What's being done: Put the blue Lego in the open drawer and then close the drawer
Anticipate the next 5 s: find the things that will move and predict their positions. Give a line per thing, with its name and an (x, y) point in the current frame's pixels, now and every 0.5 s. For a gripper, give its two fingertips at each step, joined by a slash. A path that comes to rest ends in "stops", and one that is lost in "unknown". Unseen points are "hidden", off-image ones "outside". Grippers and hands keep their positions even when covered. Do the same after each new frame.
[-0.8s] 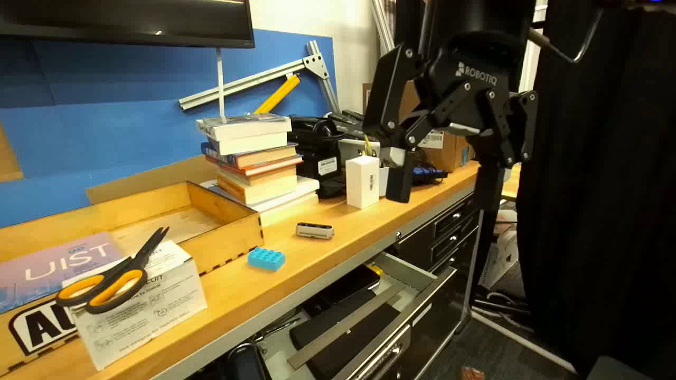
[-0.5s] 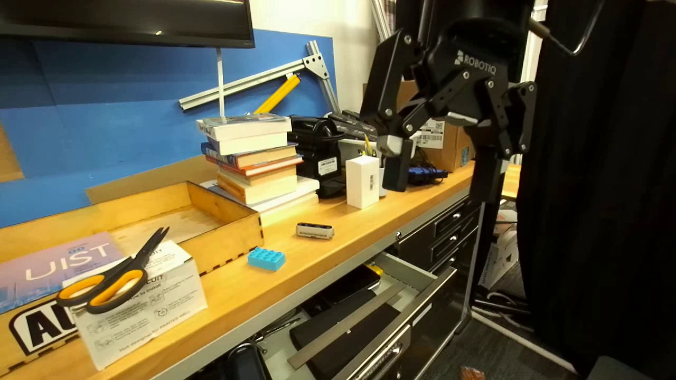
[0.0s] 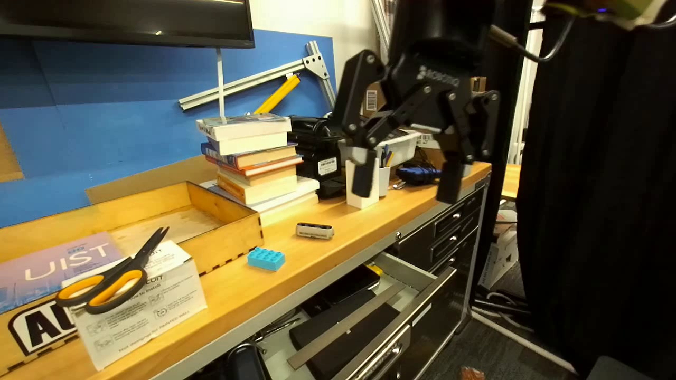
blue Lego brick: (266, 259) (266, 259) (266, 259) (266, 259) (265, 260) (283, 262) (327, 288) (347, 323) (353, 344) stops
gripper: (443, 200)/(365, 194) (343, 224)/(283, 243) (307, 224)/(262, 244) (287, 246)/(243, 266) (282, 258)/(255, 269) (290, 262)/(272, 268) (342, 288)/(323, 294) (366, 307)/(332, 318) (402, 308)/(343, 321) (494, 377)/outside (492, 375)/outside

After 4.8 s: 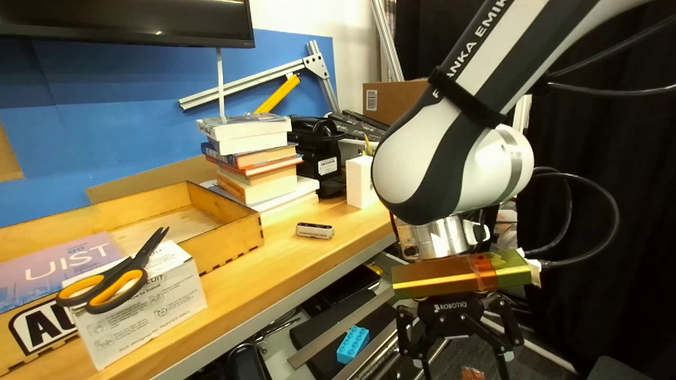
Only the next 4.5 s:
blue Lego brick: (353, 344) (344, 340) (339, 338) hidden hidden hidden hidden hidden hidden hidden
black metal drawer: (341, 328) (334, 326) (323, 323) (308, 320) (300, 318) stops
gripper: (504, 379)/outside outside (356, 377)/(347, 377) (311, 351)/(310, 351) (297, 338)/(296, 338) (308, 346)/(282, 330) outside/(277, 378) outside (400, 326)/(330, 363) (398, 231)/(348, 266)

